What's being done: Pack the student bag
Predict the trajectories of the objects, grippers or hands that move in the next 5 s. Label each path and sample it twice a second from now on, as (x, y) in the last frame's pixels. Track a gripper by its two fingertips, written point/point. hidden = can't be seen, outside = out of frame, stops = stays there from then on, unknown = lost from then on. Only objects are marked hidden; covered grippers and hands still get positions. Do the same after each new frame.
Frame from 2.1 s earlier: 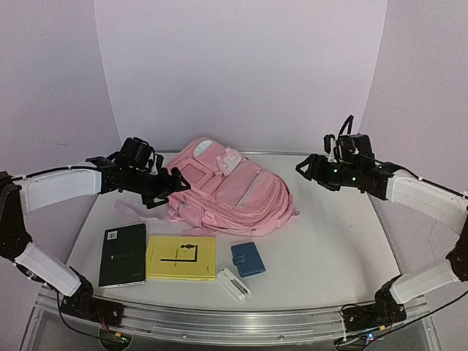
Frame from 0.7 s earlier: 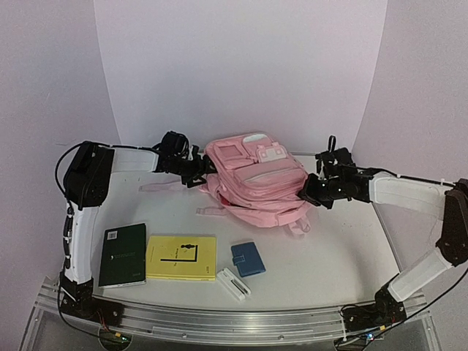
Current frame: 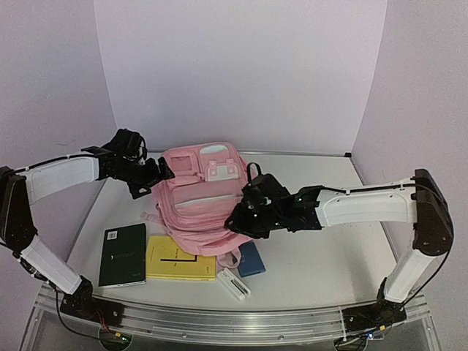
pink backpack: (205, 199) (204, 200) (206, 199) (212, 197) (221, 194) (227, 191) (233, 190) (244, 188) (248, 186) stops
robot's left gripper: (151, 191)/(174, 177) (145, 216)/(165, 200) (156, 218)/(166, 210) (180, 201)/(181, 201) (182, 197)/(191, 196) (170, 215)/(182, 206) (188, 216)/(188, 216) (192, 186)/(192, 186) (176, 189)/(189, 178) (187, 211)/(199, 198) (190, 210)/(198, 203)
robot's right gripper: (227, 223)/(237, 227) (244, 185)/(263, 192) (259, 187)/(272, 190) (272, 203)/(285, 205) (274, 199)/(284, 203) (271, 204)/(276, 207) (274, 212)/(274, 212) (248, 232)/(248, 232) (266, 199)/(281, 205) (289, 220)/(299, 222) (286, 222)/(294, 223)

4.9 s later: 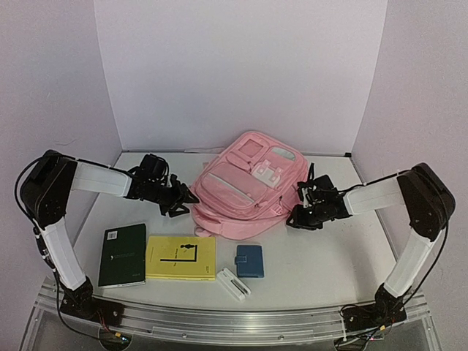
pink backpack: (248, 186) (248, 186) (248, 186) (250, 190) (248, 196) (245, 202) (249, 198) (249, 200) (249, 202) stops
robot's left gripper: (189, 210)/(198, 201) (192, 210)/(196, 205) (195, 209)/(195, 208) (194, 205)/(194, 204) (193, 195)/(194, 195) (195, 183)/(195, 183) (199, 171)/(199, 171) (197, 175)/(198, 175) (186, 169)/(197, 159) (190, 208)/(211, 202) (215, 247)/(231, 247)
robot's right gripper: (287, 223)/(295, 224) (284, 219)/(289, 219) (287, 220)/(287, 220) (271, 232)/(272, 232) (235, 240)/(236, 240) (222, 243)/(223, 243) (240, 236)/(241, 236) (219, 239)/(227, 238) (232, 209)/(256, 209) (298, 182)/(327, 188) (298, 193)/(321, 198)

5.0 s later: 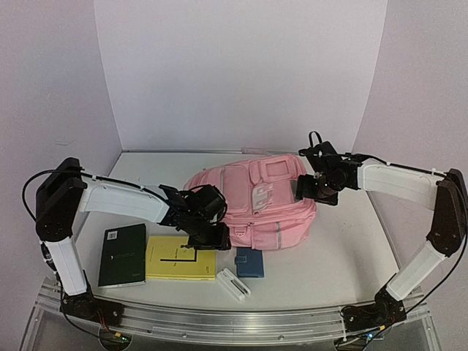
robot's left gripper: (214, 247)/(230, 247) (221, 245)/(230, 244) (223, 243)/(224, 243) (213, 234)/(214, 234) (209, 224)/(210, 224) (203, 227)/(204, 227) (205, 227)/(205, 227) (205, 229)/(206, 229) (195, 220)/(195, 219) (177, 207)/(177, 206) (177, 213)/(178, 212)
robot's right gripper: (298, 193)/(321, 198) (298, 194)/(319, 199) (305, 196)/(308, 197) (306, 195)/(307, 195) (306, 186)/(317, 189) (265, 184)/(288, 176) (218, 236)/(237, 219) (225, 229)/(236, 220) (238, 225)/(239, 224) (256, 224)/(257, 224) (216, 213)/(239, 199)

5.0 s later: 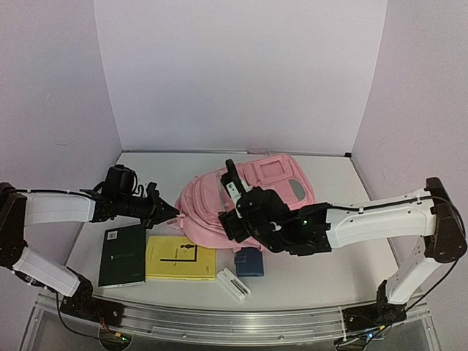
pink backpack: (247, 203) (246, 205) (246, 205) (251, 205) (258, 206) (260, 207) (258, 209) (258, 209) (259, 208) (264, 206) (270, 208)
robot's left gripper: (177, 213)/(178, 212) (176, 214)/(176, 214) (175, 212)/(176, 212) (175, 206)/(175, 205) (177, 196)/(178, 195) (186, 186)/(186, 185) (181, 189)/(181, 189) (182, 189)/(182, 189) (183, 186)/(183, 186) (186, 174)/(186, 174) (192, 176)/(197, 166)
robot's right gripper: (221, 215)/(243, 201) (193, 233)/(212, 217) (204, 222)/(205, 221) (217, 222)/(217, 222) (238, 225)/(238, 225) (246, 227)/(258, 219) (197, 218)/(224, 205) (189, 226)/(204, 216) (205, 213)/(205, 213) (229, 199)/(229, 199) (252, 198)/(252, 198)

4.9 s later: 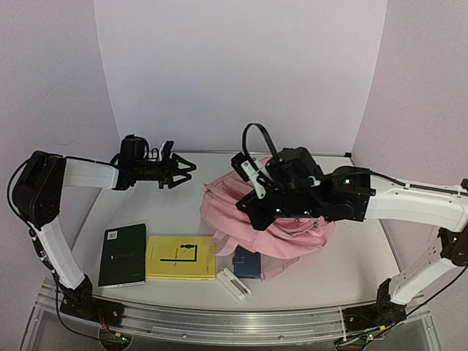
pink backpack: (268, 209) (280, 205) (285, 203) (285, 203) (285, 203) (286, 203) (289, 204) (290, 205) (290, 205) (291, 201) (279, 199)
robot's left gripper: (191, 176)/(195, 167) (212, 190)/(217, 184) (221, 195)/(226, 191) (227, 193)/(230, 190) (228, 191)/(229, 189) (229, 189)/(229, 188) (226, 190)/(226, 190) (232, 186)/(232, 185) (239, 179)/(239, 179) (226, 184)/(233, 180) (173, 171)/(185, 162)
robot's right gripper: (239, 204)/(239, 204) (262, 207)/(262, 207) (265, 204)/(265, 203) (264, 205)/(265, 205) (265, 205)/(265, 205) (265, 205)/(265, 205) (273, 203)/(273, 203) (271, 202)/(271, 202) (267, 200)/(267, 200) (268, 192)/(268, 192) (236, 184)/(236, 184)

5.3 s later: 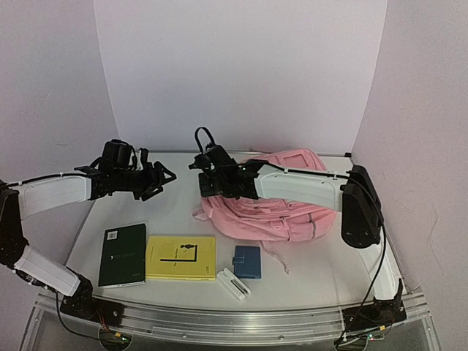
robot's left gripper: (162, 188)/(175, 177) (183, 203)/(198, 192) (199, 209)/(212, 199) (203, 211)/(213, 203) (204, 213)/(210, 208) (206, 213)/(210, 210) (209, 212)/(210, 211) (210, 210)/(211, 210) (210, 210)/(211, 210) (198, 218)/(212, 212) (214, 231)/(228, 232)
robot's right gripper: (207, 182)/(214, 181) (228, 175)/(251, 174) (275, 216)/(289, 217) (277, 225)/(286, 226) (277, 227)/(283, 228) (276, 228)/(279, 228) (276, 229)/(276, 229) (257, 230)/(257, 230) (227, 229)/(228, 229) (226, 206)/(242, 207) (251, 191)/(267, 194)

